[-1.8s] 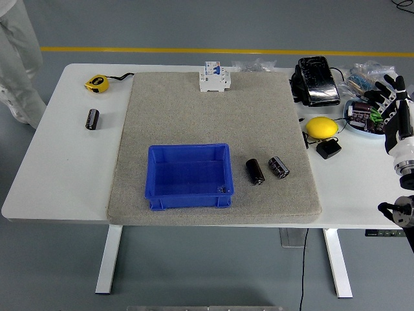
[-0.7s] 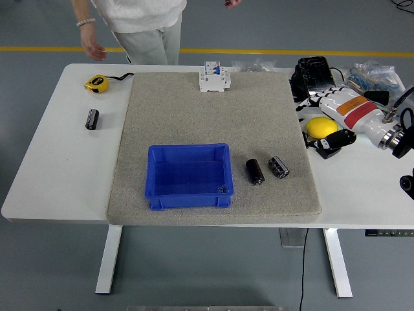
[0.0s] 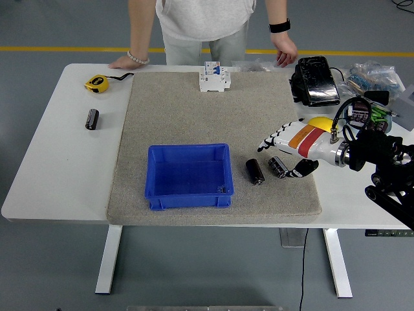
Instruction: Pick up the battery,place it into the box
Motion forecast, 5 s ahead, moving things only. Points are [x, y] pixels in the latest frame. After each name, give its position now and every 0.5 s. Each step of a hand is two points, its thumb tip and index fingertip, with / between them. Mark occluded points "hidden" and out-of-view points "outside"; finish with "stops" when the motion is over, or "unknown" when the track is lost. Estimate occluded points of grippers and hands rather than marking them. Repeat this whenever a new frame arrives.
short black battery: [279, 167] [279, 167] [279, 167] [279, 167] [280, 167] [281, 165] [264, 154] [219, 150] [199, 172] [199, 181] [198, 187]
robot hand: [285, 175]/[258, 151] [287, 178]/[256, 153] [285, 182]/[256, 156] [283, 183]/[258, 159] [283, 181]/[267, 163] [283, 177]/[272, 163] [269, 167]/[256, 153] [223, 163]/[211, 149] [204, 183]/[184, 168] [228, 167]/[204, 139] [250, 158]/[225, 120]
human hand (black watch) on the right: [278, 59]/[278, 65] [278, 67]/[291, 73] stops

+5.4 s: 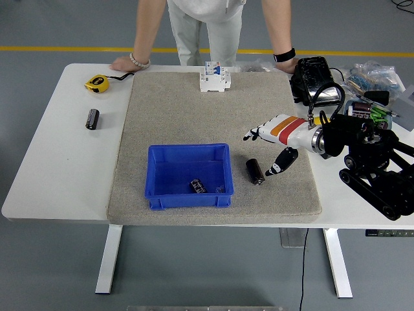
long dark battery: [255, 172] [255, 172] [255, 172] [255, 172] [255, 172] [255, 170] [256, 163] [243, 157] [220, 163] [209, 181] [208, 182]
robot hand: [266, 174]/[244, 139] [265, 182]/[243, 149] [263, 187]/[241, 155] [259, 187]/[240, 156] [259, 185]/[242, 156] [259, 184]/[245, 157] [261, 177]/[248, 152] [248, 172]/[235, 145] [227, 173]/[209, 146] [223, 173]/[200, 133] [236, 146]/[230, 102]
human hand (bead bracelet) on the left: [120, 64]/[109, 67] [120, 64]/[109, 67] [120, 64]/[110, 67] [120, 64]/[110, 67] [120, 64]/[109, 67] [120, 64]/[110, 67] [120, 64]/[110, 67] [120, 64]/[110, 67] [120, 64]/[110, 67] [120, 64]/[110, 67] [130, 63]/[110, 65]

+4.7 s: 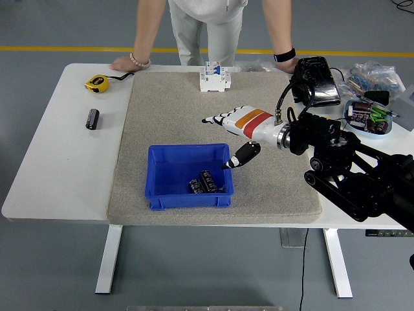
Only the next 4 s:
robot hand: [223, 167]/[202, 121] [245, 132]/[248, 89] [330, 113]/[319, 84] [366, 112]/[347, 88] [377, 116]/[358, 95] [393, 112]/[373, 91] [394, 112]/[375, 91] [393, 112]/[373, 91] [389, 112]/[371, 93]
human hand (bead bracelet) on the left: [120, 64]/[109, 67] [136, 63]/[111, 63] outside outside outside outside outside outside outside
human hand (black watch) on the right: [276, 67]/[291, 73] [279, 62]/[283, 66] [148, 42]/[153, 47] outside outside outside outside outside outside

